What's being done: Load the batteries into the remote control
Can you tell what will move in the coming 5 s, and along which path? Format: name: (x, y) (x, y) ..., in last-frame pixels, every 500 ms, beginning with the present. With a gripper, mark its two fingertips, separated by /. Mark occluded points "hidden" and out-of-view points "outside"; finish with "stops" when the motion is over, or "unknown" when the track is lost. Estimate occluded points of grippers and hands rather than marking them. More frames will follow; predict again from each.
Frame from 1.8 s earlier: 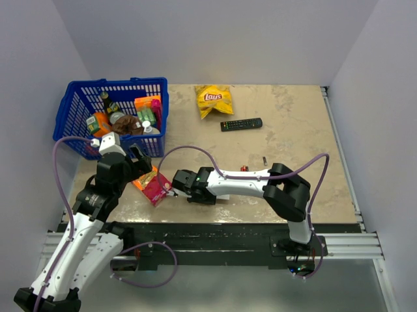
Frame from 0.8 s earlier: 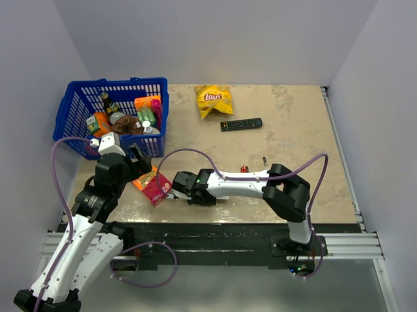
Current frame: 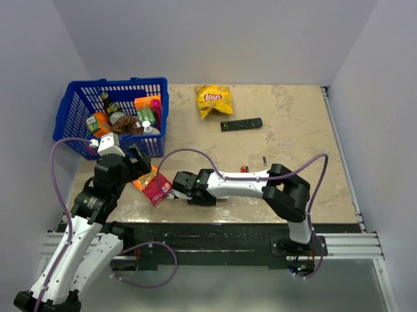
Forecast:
robot's left gripper: (128, 166)/(149, 158) (130, 166)/(150, 159) (133, 165)/(154, 159) (137, 163)/(158, 159) (138, 163)/(159, 160) (139, 163)/(159, 160) (139, 163)/(160, 160) (140, 163)/(160, 160) (144, 155)/(165, 156) (185, 162)/(202, 176) (204, 181)/(217, 200)
robot's right gripper: (213, 198)/(214, 191) (214, 198)/(214, 191) (213, 199)/(212, 192) (212, 200)/(212, 193) (212, 199)/(211, 193) (212, 199)/(210, 193) (211, 201)/(209, 191) (211, 203)/(208, 188) (208, 201)/(208, 179) (240, 161)/(259, 153) (242, 170)/(258, 174)

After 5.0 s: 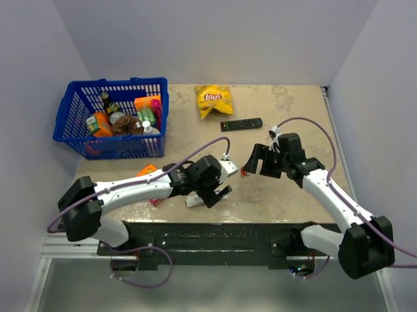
robot's left gripper: (204, 180)/(217, 199) (198, 189)/(210, 205) (196, 193)/(206, 206) (196, 195)/(205, 206) (195, 196)/(205, 206) (195, 196)/(205, 206) (196, 196)/(205, 206) (195, 195)/(205, 205) (196, 195)/(205, 205) (195, 191)/(207, 203) (194, 192)/(206, 202)
robot's right gripper: (243, 169)/(259, 172) (235, 184)/(245, 188) (226, 193)/(235, 196) (226, 196)/(231, 198) (226, 193)/(228, 194) (224, 192)/(225, 192) (223, 189)/(224, 189) (224, 190)/(226, 191) (222, 189)/(224, 190) (224, 182)/(227, 181) (225, 180)/(228, 179)

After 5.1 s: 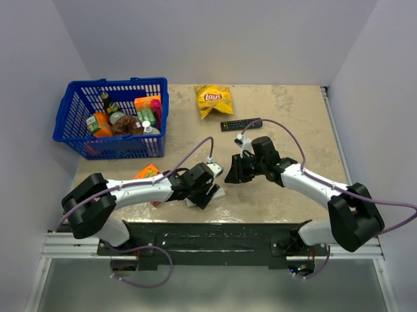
robot's left gripper: (195, 192)/(207, 202) (194, 186)/(207, 194) (192, 193)/(201, 197) (192, 198)/(200, 201) (193, 198)/(200, 201) (193, 197)/(200, 200) (191, 197)/(200, 200) (186, 191)/(198, 193) (176, 201)/(190, 200) (181, 204)/(193, 199) (182, 206)/(190, 203)
robot's right gripper: (225, 181)/(228, 180) (222, 183)/(224, 182) (213, 191)/(215, 190) (218, 199)/(220, 199) (214, 185)/(215, 185) (215, 193)/(216, 193) (216, 188)/(218, 188) (225, 182)/(230, 181) (223, 187)/(229, 185) stops

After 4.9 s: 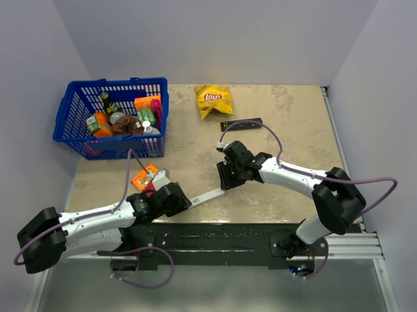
white remote control: (206, 198) (207, 198) (207, 198) (206, 198) (206, 198) (207, 198) (208, 198) (209, 196) (209, 177) (208, 166) (207, 164)
robot's left gripper: (181, 206)/(190, 202) (186, 204)/(191, 202) (186, 204)/(190, 202) (187, 204)/(190, 202) (187, 204)/(190, 203) (187, 196)/(190, 195) (189, 157)/(206, 154) (126, 129)/(148, 121) (113, 130)/(137, 121) (149, 134)/(175, 131) (111, 119)/(134, 109)
robot's right gripper: (222, 188)/(228, 186) (221, 189)/(226, 187) (221, 191)/(226, 189) (220, 193)/(223, 192) (220, 194)/(222, 192) (222, 188)/(229, 185) (222, 171)/(235, 161) (205, 203)/(214, 189) (205, 182)/(209, 179) (201, 163)/(218, 159) (286, 94)/(313, 102)

